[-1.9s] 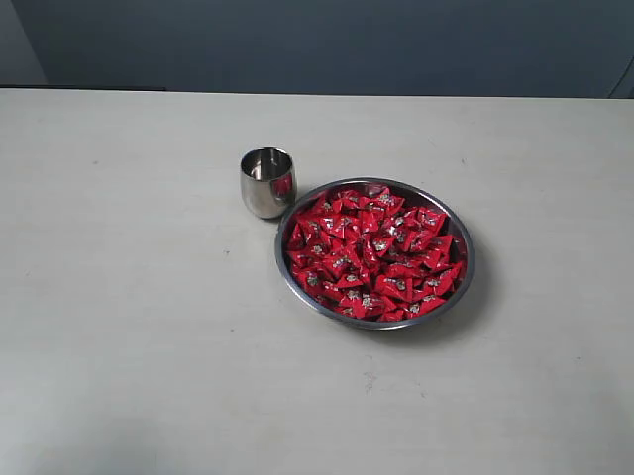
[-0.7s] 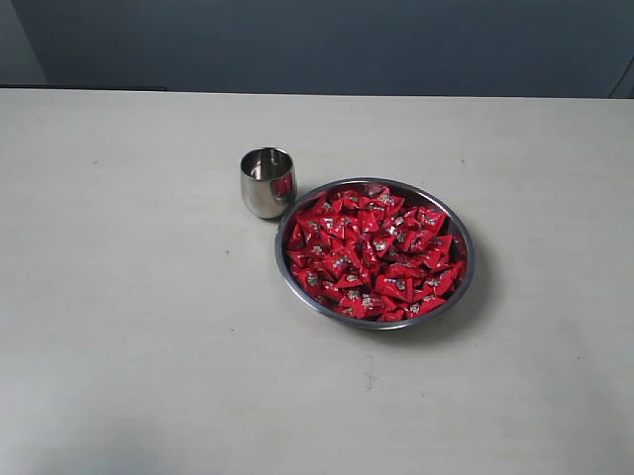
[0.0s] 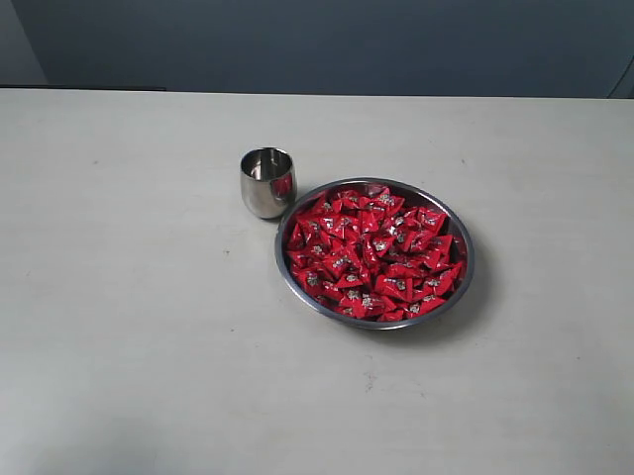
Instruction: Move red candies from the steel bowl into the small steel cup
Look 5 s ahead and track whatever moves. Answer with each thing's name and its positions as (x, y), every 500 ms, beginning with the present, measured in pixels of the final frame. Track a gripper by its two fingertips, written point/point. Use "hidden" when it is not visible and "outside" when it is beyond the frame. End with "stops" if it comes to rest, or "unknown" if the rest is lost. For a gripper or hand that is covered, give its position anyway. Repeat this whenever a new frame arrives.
red wrapped candy: (369, 222) (369, 222) (369, 222) (369, 222) (369, 222) (369, 222) (369, 222) (368, 225) (367, 229) (366, 234) (356, 220)
robot's right gripper: outside outside outside (384, 161)/(384, 161) (371, 203)/(373, 203) (352, 209)/(377, 206) (355, 216)/(380, 214) (351, 233)/(376, 231) (348, 230)/(373, 228) (359, 230)/(360, 230) (348, 208)/(349, 208)

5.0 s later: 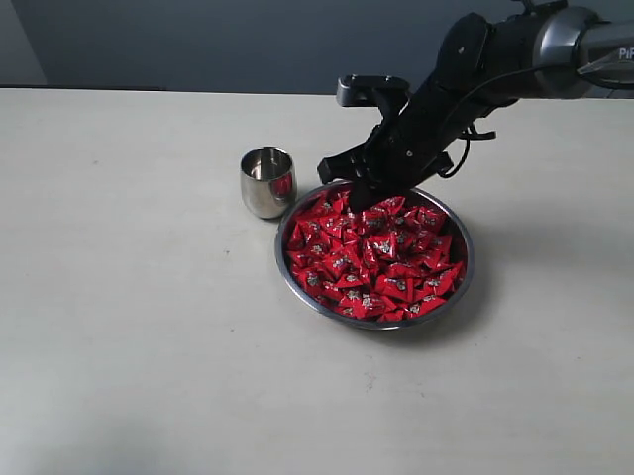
red wrapped candy: (356, 219) (340, 149) (265, 106) (267, 132) (268, 148) hidden hidden hidden hidden hidden hidden
robot's right gripper: (348, 208)/(349, 208) (333, 142)/(334, 142) (258, 93)/(258, 93) (258, 125)/(259, 125) (256, 143)/(265, 141) (273, 68)/(273, 68) (401, 148)/(401, 148) (407, 220)/(407, 220) (395, 229)/(415, 228) (388, 221)/(415, 221) (389, 224)/(411, 224)

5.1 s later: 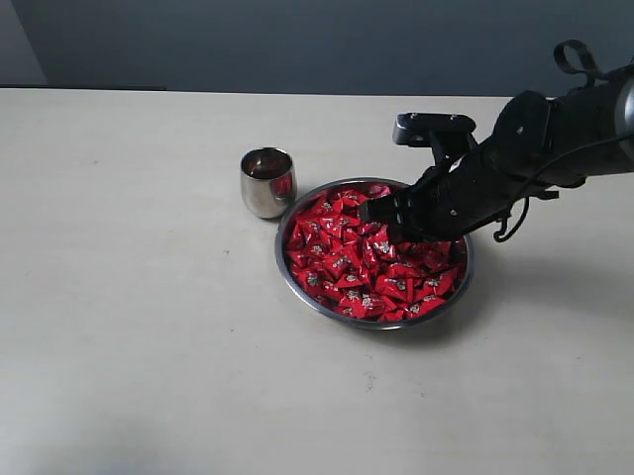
red wrapped candy: (384, 243) (383, 246) (379, 238) (366, 215) (320, 183) (275, 150) (266, 152) (266, 164) stops
robot's right gripper: (386, 234)/(407, 234) (375, 233)/(396, 232) (378, 239)/(392, 238) (385, 206)/(385, 206) (328, 112)/(328, 112) (268, 130)/(268, 130) (264, 140)/(269, 140) (270, 126)/(270, 126) (362, 143)/(362, 143) (380, 223)/(382, 222) (350, 234)/(375, 231)

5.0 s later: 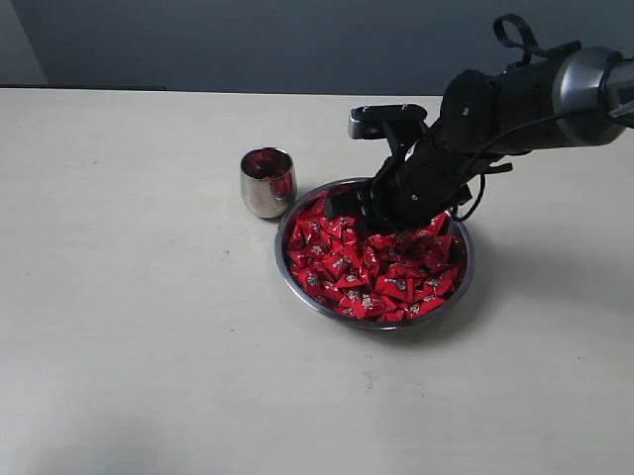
robot's right gripper: (350, 234)/(375, 231) (346, 241)/(371, 238) (347, 243)/(372, 239) (348, 247)/(373, 243) (357, 253)/(367, 252) (351, 189)/(351, 189) (361, 218)/(361, 218) (362, 231)/(362, 231) (362, 230)/(362, 230) (354, 230)/(369, 225) (355, 235)/(369, 231)

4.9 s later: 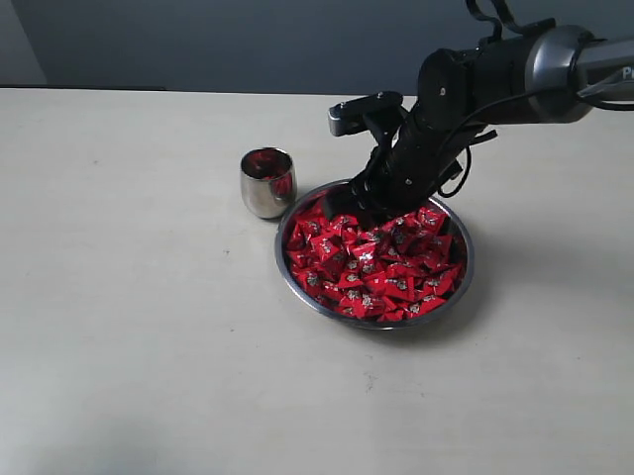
red wrapped candy: (365, 250) (364, 253) (367, 252) (370, 245) (356, 202) (315, 142) (275, 145) (272, 167) (273, 172) stops
robot's right gripper: (355, 226)/(370, 222) (356, 247)/(371, 243) (355, 247)/(367, 244) (357, 234)/(357, 234) (349, 189)/(349, 189) (301, 119)/(301, 119) (255, 122)/(255, 122) (248, 139)/(269, 136) (295, 100)/(295, 100) (403, 168)/(403, 168) (363, 198)/(363, 198)

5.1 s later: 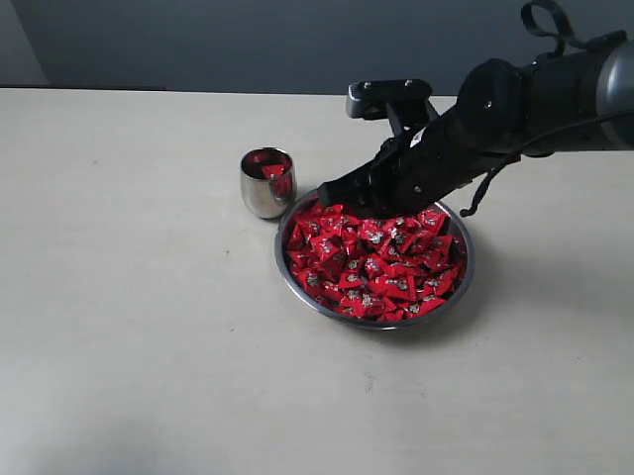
robot's right gripper: (356, 210)/(356, 210) (325, 229)/(343, 233) (323, 247)/(341, 252) (320, 246)/(338, 253) (318, 251)/(336, 258) (317, 244)/(335, 251) (310, 244)/(329, 250) (295, 243)/(313, 248) (297, 256)/(312, 260) (306, 257)/(306, 257) (304, 227)/(305, 227)

